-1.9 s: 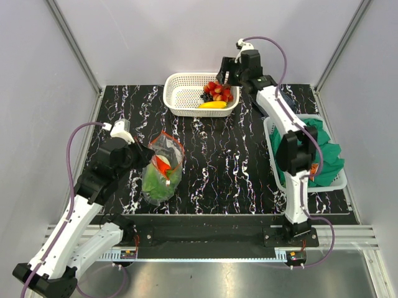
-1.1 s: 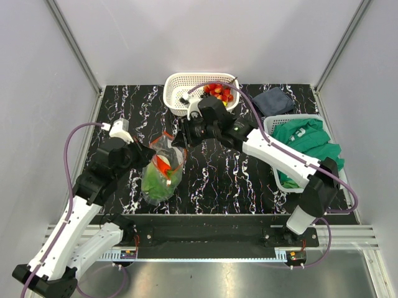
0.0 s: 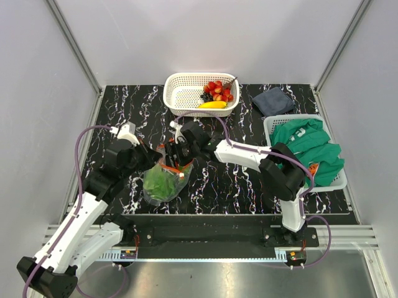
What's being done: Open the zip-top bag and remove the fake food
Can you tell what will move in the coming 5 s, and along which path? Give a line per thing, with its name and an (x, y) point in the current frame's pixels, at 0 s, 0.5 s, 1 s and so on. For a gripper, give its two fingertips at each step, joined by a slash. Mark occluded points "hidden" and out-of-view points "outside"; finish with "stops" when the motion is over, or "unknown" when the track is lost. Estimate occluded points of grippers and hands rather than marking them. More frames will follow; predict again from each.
clear zip-top bag with orange zipper: (166, 176) (167, 174) (166, 172) (163, 168) (163, 168) (163, 170) (163, 170) (163, 170) (164, 170) (166, 169) (172, 168)
orange toy carrot: (172, 166) (172, 162) (175, 152) (190, 149) (194, 105) (200, 71) (192, 92) (184, 97) stops
green toy lettuce: (160, 180) (160, 180) (158, 178) (156, 177) (156, 176) (155, 177) (155, 177) (156, 177) (156, 177) (159, 175) (168, 176)
robot's left gripper: (161, 154)/(161, 154) (162, 155)/(162, 155) (163, 156)/(163, 156) (155, 152)/(155, 152) (153, 153)/(153, 153) (151, 154)/(151, 154) (154, 154)/(154, 154) (156, 153)/(156, 153) (156, 153)/(156, 153) (155, 151)/(155, 151) (159, 150)/(159, 150)
robot's right gripper: (163, 170)/(173, 166) (167, 171)/(173, 169) (170, 163)/(176, 160) (188, 166)/(194, 162) (190, 115)/(198, 113) (195, 78)/(202, 78) (196, 87)/(210, 86) (196, 88)/(212, 88) (179, 119)/(195, 116) (180, 150)/(196, 145) (186, 160)/(189, 159)

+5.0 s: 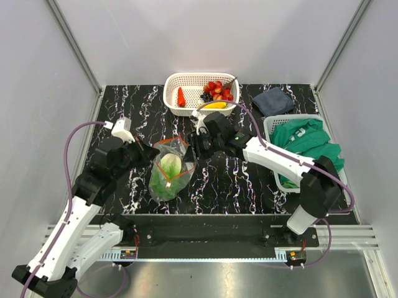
clear zip-top bag with orange zipper: (172, 168) (177, 166) (179, 167) (177, 166) (177, 167) (177, 167) (175, 168) (174, 166) (173, 166) (173, 170) (179, 173)
green toy lettuce: (166, 176) (183, 175) (182, 174) (182, 176) (181, 176) (181, 176) (178, 177) (175, 175) (172, 174) (172, 175) (178, 177)
robot's left gripper: (159, 150)/(159, 150) (157, 158)/(157, 158) (160, 138)/(162, 138) (177, 149)/(178, 149) (166, 149)/(179, 149) (147, 147)/(170, 148) (158, 156)/(159, 156) (162, 153)/(162, 153) (165, 153)/(165, 153) (170, 154)/(170, 154) (174, 154)/(174, 154)
robot's right gripper: (184, 160)/(189, 159) (187, 152)/(187, 152) (182, 153)/(182, 153) (180, 152)/(180, 152) (181, 152)/(181, 152) (181, 153)/(181, 153) (181, 154)/(181, 154) (182, 146)/(191, 143) (176, 148)/(181, 147) (171, 159)/(173, 158) (176, 164)/(183, 163)

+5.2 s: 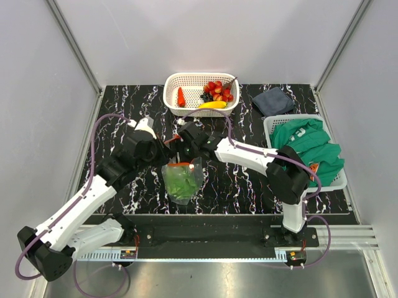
clear zip-top bag with orange zipper: (182, 174) (179, 175) (181, 172) (188, 166) (194, 164) (194, 165) (191, 165) (191, 164) (190, 168) (186, 174) (186, 175)
green toy lettuce: (180, 178) (180, 179) (182, 180) (187, 177) (191, 173) (190, 175) (194, 174) (198, 170) (197, 171) (192, 178) (189, 181)
robot's left gripper: (175, 154)/(175, 154) (175, 159)/(175, 159) (167, 158)/(175, 155) (151, 160)/(166, 155) (156, 172)/(170, 162) (168, 165)/(172, 161) (166, 164)/(166, 164) (162, 162)/(162, 162) (162, 163)/(162, 163) (159, 172)/(159, 172) (160, 173)/(160, 173)
robot's right gripper: (170, 165)/(184, 164) (166, 171)/(182, 167) (170, 170)/(174, 169) (182, 164)/(187, 163) (183, 160)/(187, 160) (182, 164)/(186, 163) (185, 162)/(189, 162) (193, 155)/(198, 154) (189, 152)/(193, 152) (185, 163)/(198, 163) (180, 165)/(189, 164)

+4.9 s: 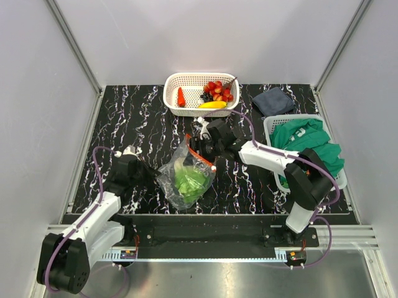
clear zip-top bag with orange zipper: (186, 174) (185, 176) (185, 175) (187, 173) (189, 173) (189, 176) (189, 179) (188, 182) (188, 184) (186, 183) (190, 178)
green toy lettuce: (190, 180) (186, 182) (185, 182) (190, 176) (194, 173) (193, 176) (192, 179) (194, 183) (196, 184) (193, 182) (198, 176)
robot's right gripper: (184, 164)/(194, 162) (177, 170)/(189, 167) (181, 169)/(181, 169) (188, 164)/(188, 164) (197, 156)/(197, 156) (192, 167)/(202, 167) (194, 164)/(196, 163) (189, 166)/(198, 165) (188, 171)/(201, 169) (192, 172)/(193, 171) (200, 165)/(200, 165)

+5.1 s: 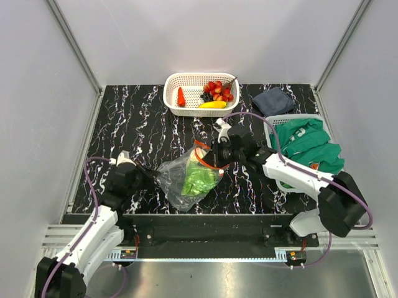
clear zip-top bag with orange zipper: (191, 177) (195, 177) (195, 177) (195, 177) (196, 179) (194, 185) (195, 188) (196, 188) (197, 189) (210, 184) (213, 172)
green toy lettuce: (200, 174) (203, 173) (203, 172) (203, 172) (203, 174) (203, 180) (204, 181) (205, 181) (206, 175) (203, 159) (186, 135)
robot's left gripper: (158, 172)/(158, 172) (157, 174)/(166, 169) (180, 149)/(195, 145) (188, 152)/(201, 148) (193, 153)/(193, 153) (191, 165)/(191, 165) (194, 166)/(194, 166) (193, 167)/(193, 167) (188, 162)/(188, 162) (194, 164)/(194, 164) (193, 170)/(193, 170)
robot's right gripper: (202, 163)/(202, 163) (203, 160)/(203, 160) (200, 162)/(200, 162) (201, 161)/(201, 161) (200, 166)/(208, 162) (198, 162)/(208, 158) (195, 164)/(204, 162) (200, 165)/(200, 165) (205, 158)/(205, 158) (198, 143)/(198, 143) (185, 121)/(185, 121)

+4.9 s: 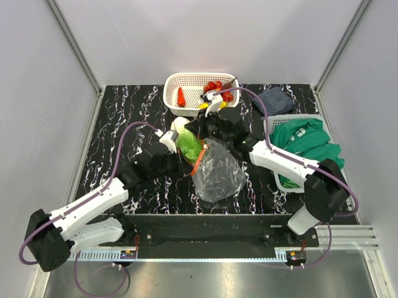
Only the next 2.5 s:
clear zip-top bag with orange zipper: (217, 171) (195, 180) (151, 169) (143, 169) (149, 170) (146, 168)
green toy lettuce: (188, 141) (175, 106) (180, 86) (192, 89) (192, 94) (190, 94)
robot's left gripper: (194, 169)/(194, 169) (172, 165)/(172, 165) (140, 149)/(140, 149) (145, 146)/(145, 146) (147, 141)/(165, 144) (171, 154)/(189, 157)
robot's right gripper: (187, 125)/(187, 125) (179, 92)/(179, 92) (184, 63)/(184, 63) (201, 82)/(201, 82) (196, 82)/(211, 85) (212, 92)/(230, 96)

